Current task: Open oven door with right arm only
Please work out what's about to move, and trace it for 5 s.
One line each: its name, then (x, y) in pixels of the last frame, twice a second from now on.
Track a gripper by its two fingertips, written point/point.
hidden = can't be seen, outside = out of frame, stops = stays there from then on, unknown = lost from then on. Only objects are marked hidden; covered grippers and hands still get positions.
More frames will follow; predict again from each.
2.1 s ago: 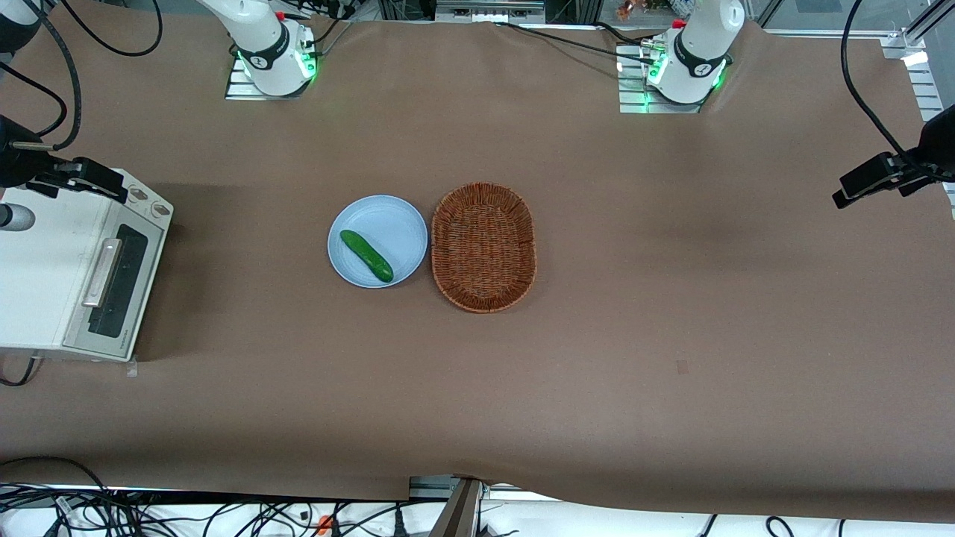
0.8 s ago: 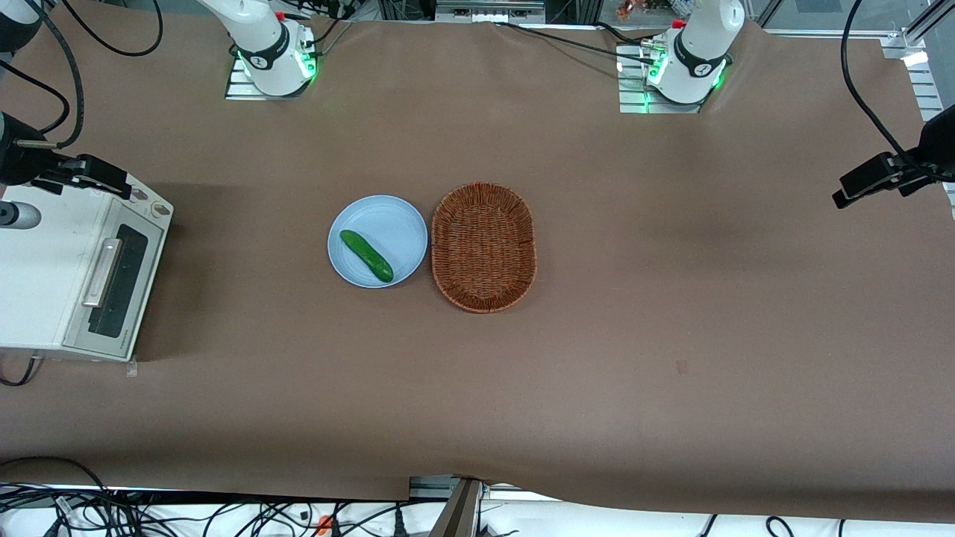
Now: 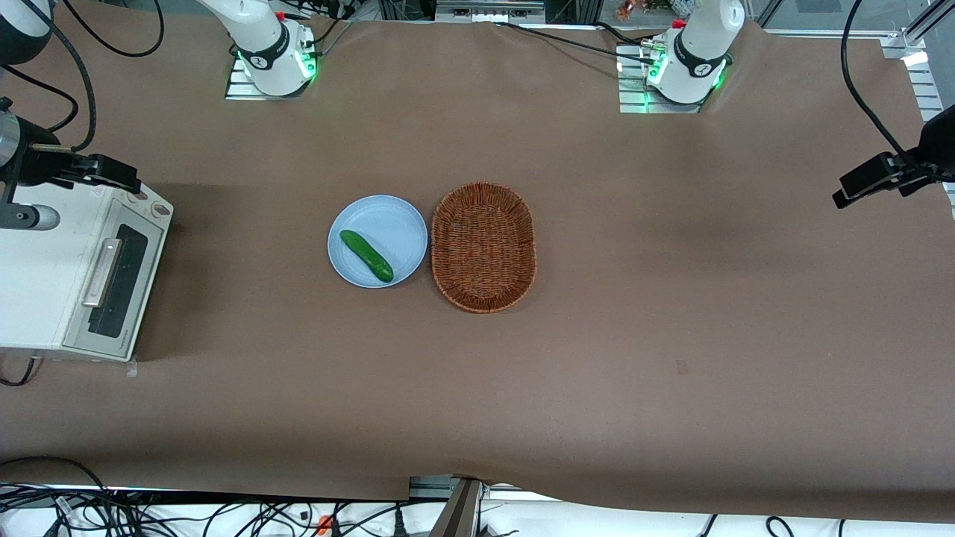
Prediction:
gripper: (75, 183)/(135, 187) (82, 182)/(141, 185) (85, 184)/(144, 185) (129, 207)/(151, 204) (132, 228)/(133, 227) (108, 260)/(109, 259) (102, 267)/(102, 266) (94, 266)/(95, 266) (97, 267)/(98, 267) (104, 268)/(104, 268) (127, 271)/(127, 271)

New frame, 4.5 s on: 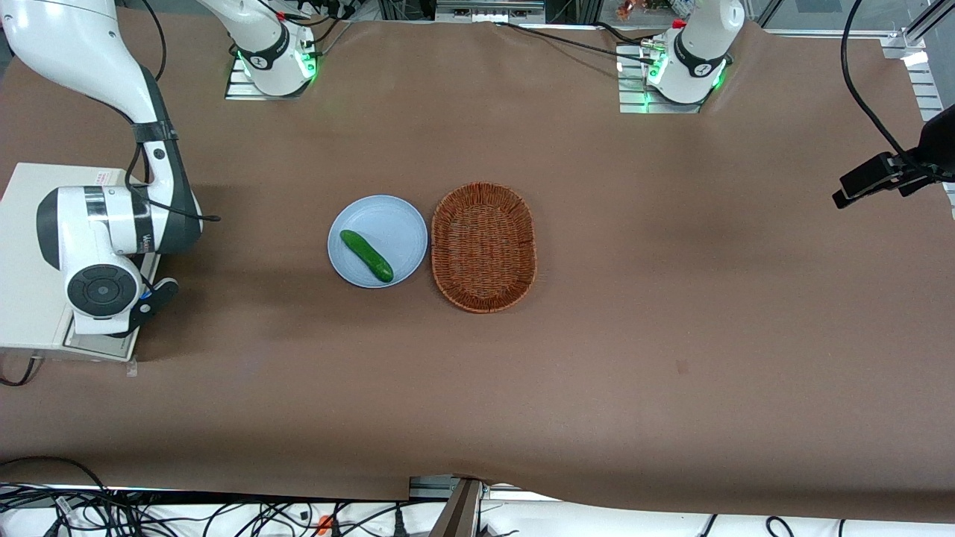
oven door with glass window: (121, 283) (128, 283) (136, 284) (149, 286) (162, 288) (173, 291) (179, 294) stops
gripper: (103, 268)/(103, 268) (126, 271)/(126, 271) (146, 274)/(146, 274) (178, 282)/(179, 281) (206, 289)/(206, 289) (221, 294)/(221, 294) (228, 287)/(228, 287) (238, 281)/(238, 281) (214, 279)/(233, 274) (167, 262)/(209, 247) (111, 237)/(160, 222)

